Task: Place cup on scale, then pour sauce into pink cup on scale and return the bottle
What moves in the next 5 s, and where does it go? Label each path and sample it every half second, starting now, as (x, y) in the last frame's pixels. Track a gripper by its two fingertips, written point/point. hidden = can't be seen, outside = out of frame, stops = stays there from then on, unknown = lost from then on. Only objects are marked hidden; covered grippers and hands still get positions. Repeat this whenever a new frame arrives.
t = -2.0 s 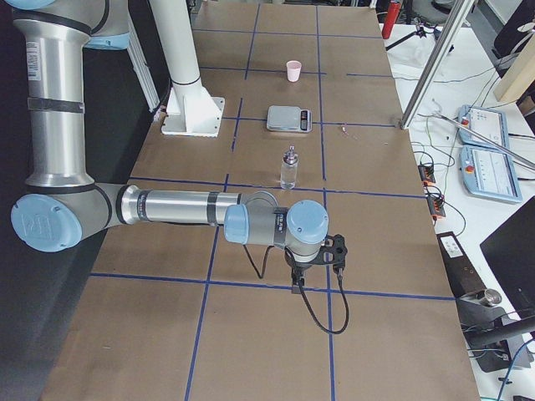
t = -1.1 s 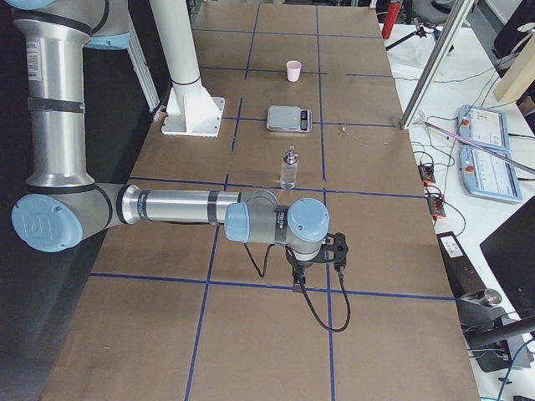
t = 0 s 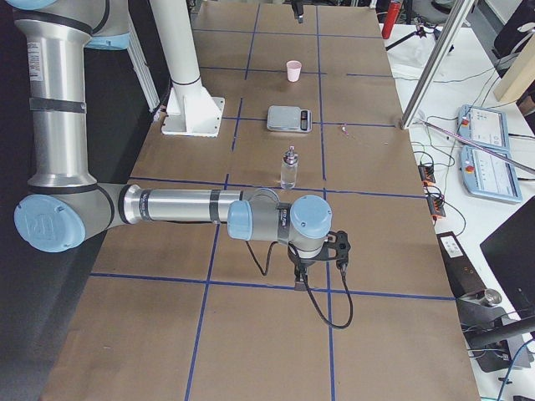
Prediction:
pink cup: (293, 71) (293, 71) (293, 71) (293, 71) (293, 71) (293, 71) (293, 71) (294, 71) (300, 73) (305, 75) hidden
robot's left gripper: (297, 20)/(301, 24) (290, 40)/(295, 45) (293, 50)/(298, 56) (292, 55)/(297, 61) (291, 58)/(296, 65) (289, 60)/(294, 67) (289, 64)/(293, 69) (291, 66)/(293, 70) (293, 62)/(294, 62) (300, 66)/(300, 66) (297, 90)/(298, 91)
robot's right gripper: (300, 252)/(299, 282) (301, 250)/(300, 280) (302, 246)/(301, 276) (302, 243)/(301, 272) (303, 242)/(301, 272) (303, 242)/(301, 272) (303, 242)/(301, 272) (303, 241)/(300, 271) (304, 240)/(301, 270) (305, 234)/(303, 264) (302, 212)/(302, 241)

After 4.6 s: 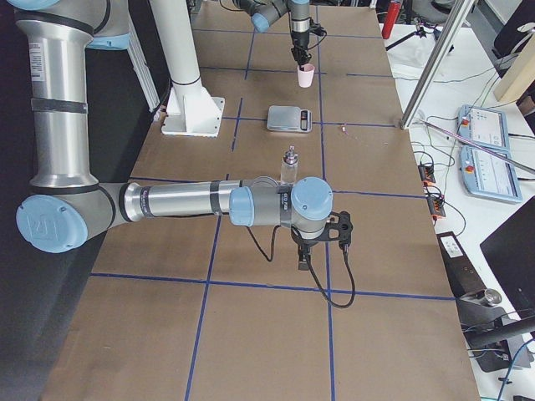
pink cup: (306, 75) hidden hidden hidden hidden (288, 107) stops
robot's left gripper: (301, 72)/(302, 72) (294, 94)/(294, 94) (284, 103)/(284, 103) (282, 103)/(284, 104) (276, 90)/(285, 97) (284, 73)/(293, 79) (300, 52)/(308, 57) (313, 30)/(316, 38) (322, 3)/(320, 14) outside/(319, 6) outside/(320, 4)
robot's right gripper: (304, 232)/(303, 262) (301, 198)/(299, 226) (291, 153)/(287, 178) (282, 139)/(277, 162) (272, 128)/(267, 148) (265, 132)/(260, 150) (263, 155)/(260, 173) (268, 160)/(266, 178) (273, 160)/(272, 177) (277, 164)/(277, 180) (281, 165)/(280, 180)

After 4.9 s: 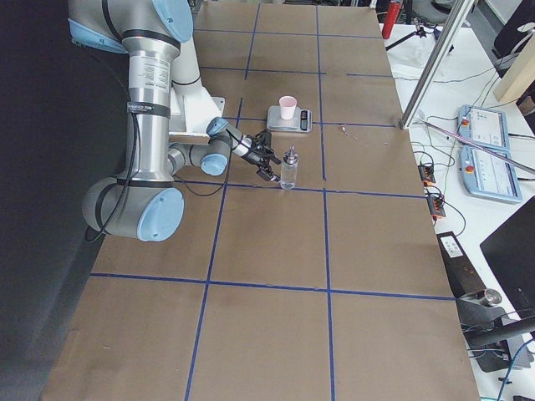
clear glass sauce bottle: (289, 170) (289, 170) (289, 170) (289, 170) (291, 169) (297, 163) (301, 148) (305, 134) (302, 126) (296, 120) (291, 119)
robot's left gripper: outside/(320, 4) outside/(320, 3) outside/(320, 3) outside/(321, 3) outside/(321, 3) outside/(320, 2) outside outside outside outside outside
robot's right gripper: (280, 164)/(279, 180) (283, 167)/(282, 183) (288, 169)/(287, 184) (290, 168)/(289, 183) (294, 167)/(294, 182) (301, 164)/(302, 175) (306, 149)/(308, 159) (311, 135)/(315, 143) (301, 130)/(307, 132) (297, 125)/(303, 122) (295, 128)/(300, 123)

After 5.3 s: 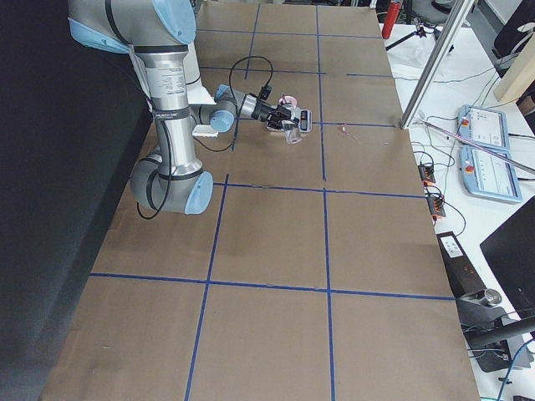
clear glass sauce bottle: (290, 122) (294, 118) (297, 114) (300, 111) (304, 110) (303, 110) (301, 112) (299, 111) (297, 106) (294, 107) (291, 112)
robot's right gripper: (294, 129)/(299, 123) (295, 128)/(300, 121) (301, 123)/(306, 112) (305, 119)/(309, 106) (307, 117)/(311, 102) (308, 115)/(311, 100) (306, 118)/(310, 104) (304, 121)/(308, 109) (301, 115)/(306, 106) (299, 108)/(304, 103) (296, 110)/(300, 110)

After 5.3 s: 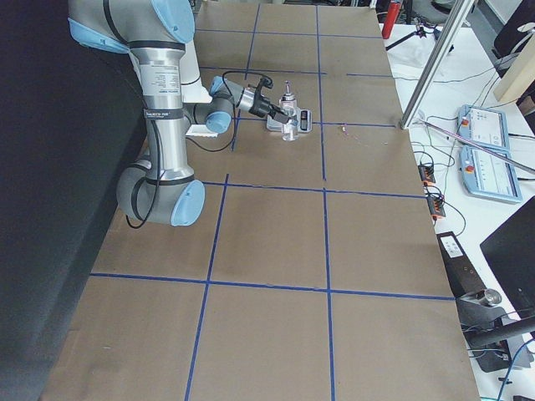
clear glass sauce bottle: (289, 115) (289, 130) (293, 148) (300, 169) (299, 170) (297, 172) stops
robot's right gripper: (294, 120)/(297, 125) (294, 133)/(295, 142) (300, 146)/(300, 158) (306, 169)/(304, 181) (305, 171)/(303, 183) (304, 172)/(302, 183) (302, 174)/(301, 185) (301, 169)/(299, 185) (295, 169)/(292, 185) (276, 167)/(272, 180) (254, 148)/(251, 159)

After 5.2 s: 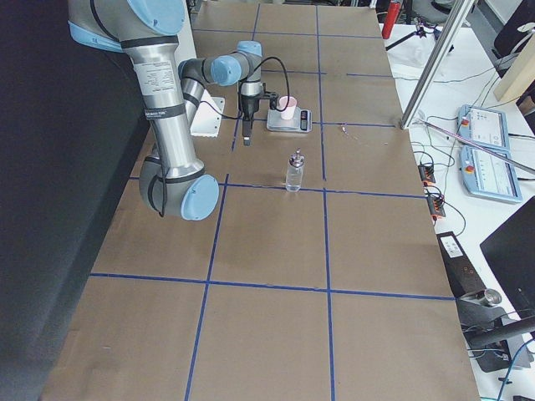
robot's right gripper: (249, 136)/(247, 146) (261, 114)/(262, 128) (292, 132)/(298, 150) (307, 183)/(315, 207) (298, 231)/(304, 257) (288, 253)/(291, 281) (284, 258)/(285, 288) (285, 265)/(287, 295) (289, 259)/(290, 289) (289, 255)/(289, 284) (289, 251)/(288, 281)

